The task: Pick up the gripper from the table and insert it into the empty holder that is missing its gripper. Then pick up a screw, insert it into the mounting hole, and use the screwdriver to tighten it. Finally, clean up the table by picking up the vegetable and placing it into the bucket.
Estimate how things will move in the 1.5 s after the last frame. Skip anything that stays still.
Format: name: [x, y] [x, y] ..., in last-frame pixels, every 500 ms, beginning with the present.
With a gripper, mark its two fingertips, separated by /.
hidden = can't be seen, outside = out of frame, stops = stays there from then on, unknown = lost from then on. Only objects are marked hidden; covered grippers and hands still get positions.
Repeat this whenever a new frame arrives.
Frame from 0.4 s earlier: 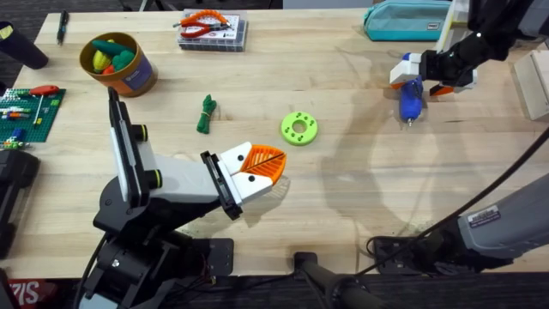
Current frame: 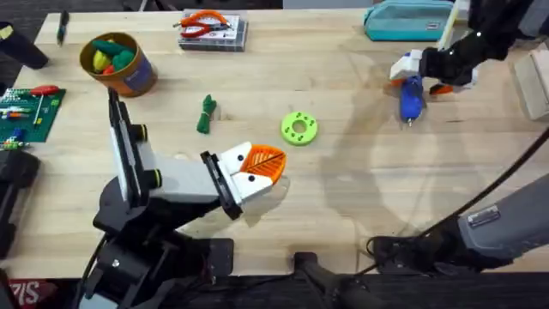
right gripper: [394, 85]/[431, 93] [394, 73]/[431, 82] [389, 78]/[427, 83] [401, 79]/[422, 82]

